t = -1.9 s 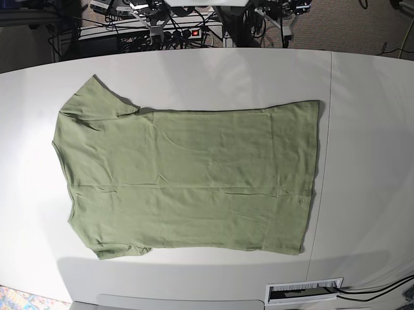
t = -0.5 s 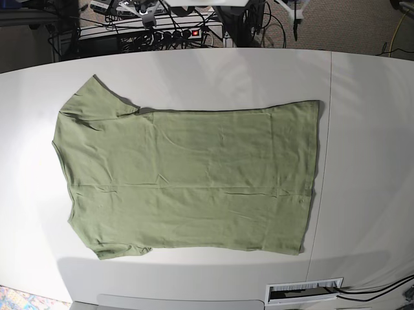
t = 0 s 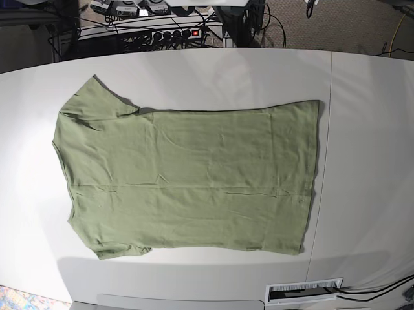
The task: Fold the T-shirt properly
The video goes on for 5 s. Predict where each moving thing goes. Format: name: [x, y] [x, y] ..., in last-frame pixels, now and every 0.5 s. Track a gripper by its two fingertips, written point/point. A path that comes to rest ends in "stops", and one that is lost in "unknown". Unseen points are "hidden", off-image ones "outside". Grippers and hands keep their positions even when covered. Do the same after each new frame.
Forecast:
robot's left gripper: outside outside outside [311, 12]/[310, 12] [311, 41]/[310, 40] [305, 70]/[305, 70] [301, 88]/[299, 84] [284, 93]/[282, 87] [284, 113]/[283, 107] [292, 124]/[290, 118] [293, 123]/[293, 122]
robot's right gripper: outside outside [101, 4]/[100, 4] [100, 19]/[100, 19] [96, 42]/[96, 42] [71, 61]/[70, 62] [61, 71]/[61, 71] [64, 69]/[60, 74] [64, 69]/[60, 74] [63, 70]/[59, 74] [64, 69]/[55, 78]

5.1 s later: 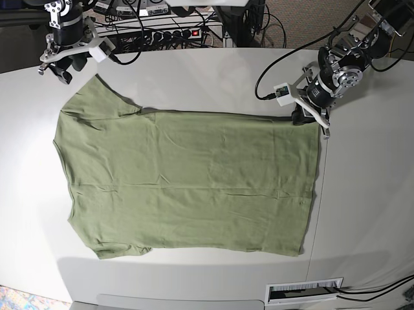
green T-shirt: [182, 178] [182, 178] [182, 178] [182, 178] [182, 178] [182, 178] [182, 178] [182, 178] [185, 170] [190, 155] [195, 141]
robot's left gripper: [293, 123]/[292, 122] [293, 122]/[292, 121] [293, 122]/[292, 121] [293, 122]/[292, 121] [293, 122]/[292, 121] [293, 122]/[292, 121] [292, 121]/[292, 120] [292, 121]/[292, 120] [292, 121]/[292, 120] [301, 96]/[301, 95] [305, 73]/[305, 72]
robot's right gripper: [71, 66]/[59, 79] [85, 63]/[74, 77] [89, 67]/[77, 81] [88, 75]/[76, 89] [81, 86]/[80, 86] [78, 85]/[77, 85] [92, 69]/[82, 81] [90, 87]/[80, 97] [85, 89]/[84, 89] [89, 68]/[88, 69] [88, 50]/[88, 50]

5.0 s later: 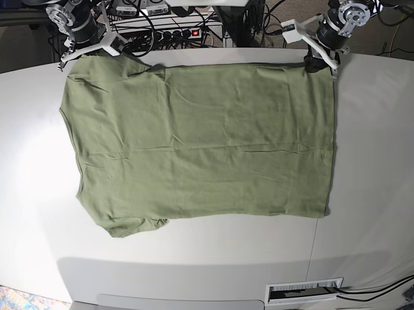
green T-shirt: [195, 141] [193, 141] [189, 147] [192, 152] stops
robot's left gripper: [305, 73]/[305, 72] [309, 93]/[308, 92] [299, 134]/[299, 133] [302, 149]/[301, 148] [300, 151]/[300, 150] [299, 151]/[298, 150] [299, 149]/[298, 147] [300, 154]/[297, 149] [290, 139]/[290, 138] stops
robot's right gripper: [88, 50]/[88, 50] [86, 67]/[86, 68] [82, 96]/[81, 96] [71, 114]/[71, 115] [71, 121]/[71, 122] [84, 103]/[77, 107] [91, 106]/[81, 112] [91, 107]/[83, 112] [87, 109]/[87, 109] [89, 104]/[78, 111] [90, 105]/[90, 105]

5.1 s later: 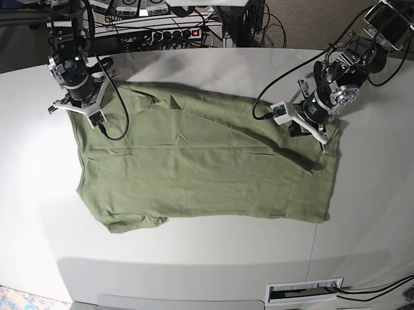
green T-shirt: [194, 154] [196, 158] [197, 163] [203, 161] [210, 158] [212, 157] [215, 157] [223, 159] [226, 158] [224, 155] [222, 149]
robot's left gripper: [290, 139]/[290, 139] [290, 136]/[290, 136] [290, 133]/[290, 133] [291, 135]/[290, 134] [302, 135]/[302, 135] [302, 159]/[302, 158] [314, 152]/[314, 151] [332, 150]/[332, 150] [329, 146]/[329, 146] [320, 133]/[320, 133] [323, 121]/[322, 120]
robot's right gripper: [91, 106]/[91, 106] [89, 131]/[89, 132] [63, 139]/[62, 139] [77, 137]/[66, 141] [96, 128]/[95, 129] [103, 121]/[103, 121] [109, 115]/[109, 116] [106, 114]/[106, 115] [131, 125]/[131, 125] [130, 124]/[130, 124] [120, 105]/[120, 105]

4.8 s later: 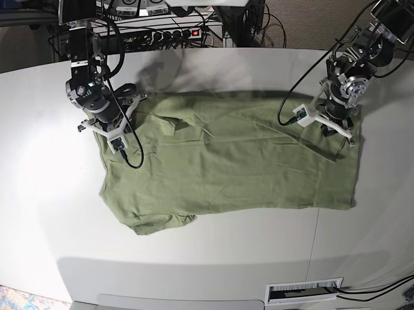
green T-shirt: [224, 154] [219, 140] [217, 136] [214, 125] [210, 115] stops
robot's left gripper: [321, 126]/[321, 125] [327, 114]/[327, 114] [320, 106]/[320, 106] [319, 84]/[319, 83] [317, 85]/[317, 85] [317, 101]/[317, 101] [340, 155]/[340, 155] [352, 175]/[343, 169] [350, 170]/[341, 165] [354, 166]/[345, 162] [340, 163]/[331, 159]
robot's right gripper: [128, 117]/[127, 117] [118, 99]/[118, 100] [116, 97]/[116, 97] [104, 82]/[104, 82] [103, 84]/[102, 84] [105, 87]/[104, 88] [102, 101]/[102, 101] [101, 107]/[93, 113] [92, 112]/[84, 117] stops

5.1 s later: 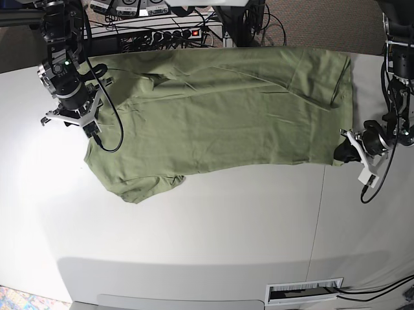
robot's left gripper: [337, 161]/[335, 160] [334, 160]/[333, 160] [333, 161]/[332, 161] [333, 161]/[332, 161] [333, 161]/[332, 161] [333, 164]/[332, 164] [326, 167]/[325, 166] [325, 166]/[324, 166] [325, 166]/[324, 166] [325, 168]/[324, 167] [323, 161]/[323, 160]
robot's right gripper: [91, 113]/[82, 118] [78, 154]/[70, 156] [104, 199]/[93, 202] [116, 200]/[106, 205] [123, 194]/[119, 196] [118, 197]/[118, 198] [113, 204]/[113, 204] [134, 194]/[119, 202] [128, 186]/[121, 190] [124, 184]/[123, 185] [122, 197]/[121, 197]

